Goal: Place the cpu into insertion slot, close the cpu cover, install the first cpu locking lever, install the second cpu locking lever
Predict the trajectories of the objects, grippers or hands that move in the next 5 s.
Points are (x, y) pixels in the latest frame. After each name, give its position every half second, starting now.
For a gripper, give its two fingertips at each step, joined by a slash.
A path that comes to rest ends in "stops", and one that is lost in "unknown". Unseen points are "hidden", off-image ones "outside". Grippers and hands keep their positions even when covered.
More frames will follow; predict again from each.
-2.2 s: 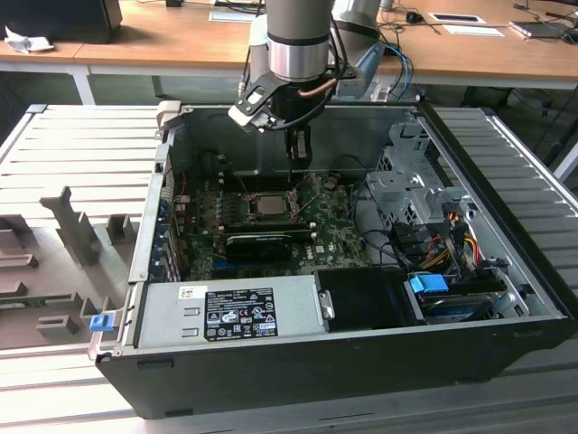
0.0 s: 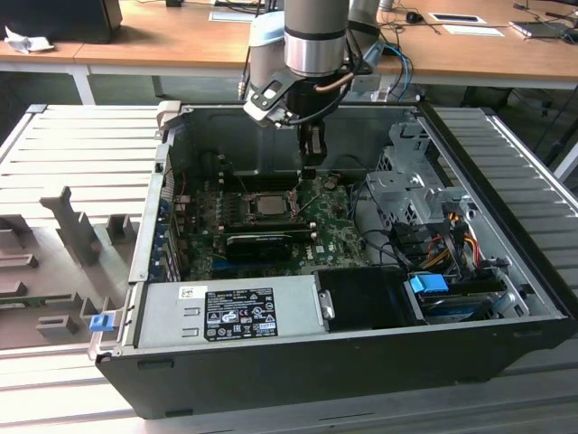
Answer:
gripper: (308, 183)/(308, 183) (316, 183)/(316, 183) (320, 183)/(320, 183) (321, 183)/(321, 183) (323, 183)/(323, 183) (326, 183)/(326, 182) (328, 183)/(328, 182) (330, 182)/(330, 182) (334, 182)/(334, 182) (339, 182)/(339, 182) (341, 185)/(341, 185)

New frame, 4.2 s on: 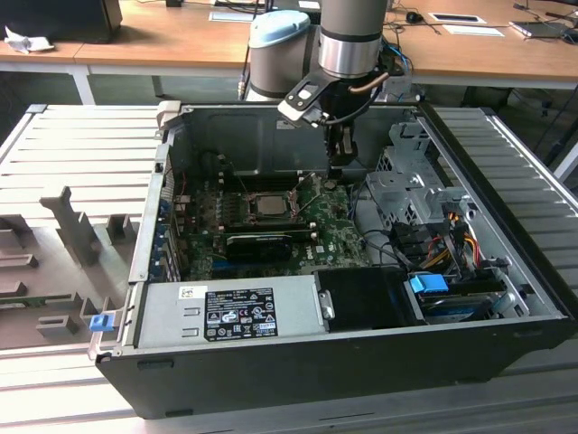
gripper: (336, 182)/(336, 182) (341, 182)/(341, 182) (338, 186)/(338, 186) (335, 187)/(335, 187) (332, 189)/(332, 189) (326, 190)/(326, 189) (324, 190)/(324, 190) (322, 190)/(322, 190) (320, 190)/(320, 190) (317, 190)/(317, 190) (315, 190)/(315, 190)

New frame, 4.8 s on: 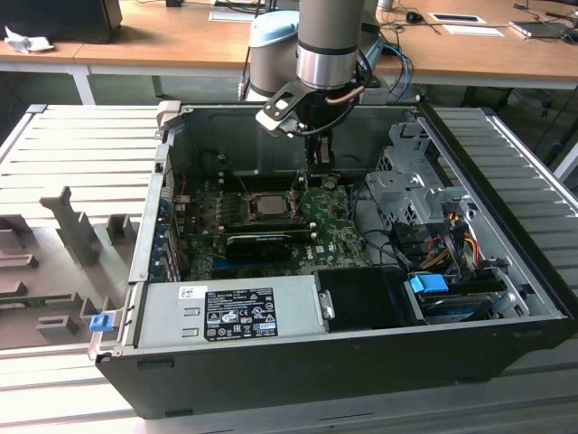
metal CPU socket cover: (299, 191) (298, 191) (297, 191) (296, 191) (295, 191) (295, 191) (293, 190) (287, 194) (274, 203) stops
gripper: (316, 190)/(315, 190) (313, 191)/(313, 190) (312, 191)/(312, 190) (310, 191)/(310, 191) (309, 191)/(309, 191) (307, 191)/(307, 191) (306, 191)/(306, 191) stops

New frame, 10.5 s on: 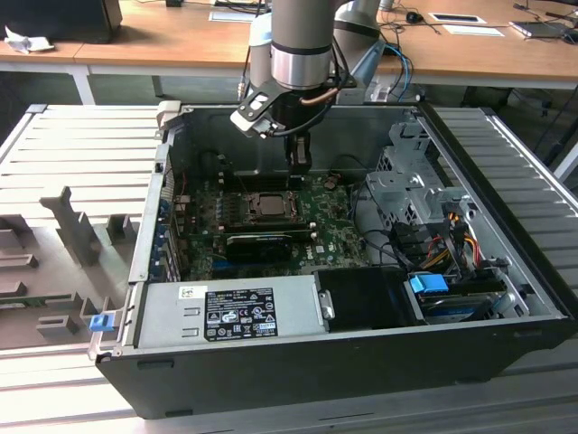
gripper: (296, 192)/(295, 192) (295, 192)/(295, 192) (294, 192)/(294, 192) (294, 192)/(294, 192) (293, 192)/(293, 192) (293, 192)/(293, 192) (293, 192)/(292, 192) (292, 192)/(292, 192) (291, 192)/(291, 192) (287, 192)/(287, 192) (284, 192)/(284, 192)

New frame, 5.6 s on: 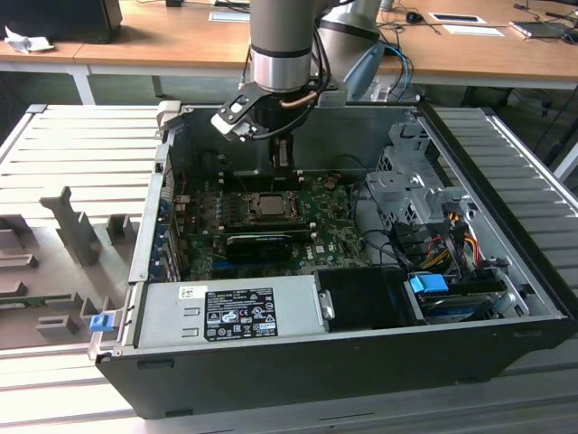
gripper: (280, 196)/(280, 195) (276, 201)/(276, 201) (269, 207)/(269, 207) (264, 212)/(264, 212) (263, 214)/(263, 214) (263, 215)/(263, 214) (265, 209)/(265, 209) (273, 209)/(273, 208) stops

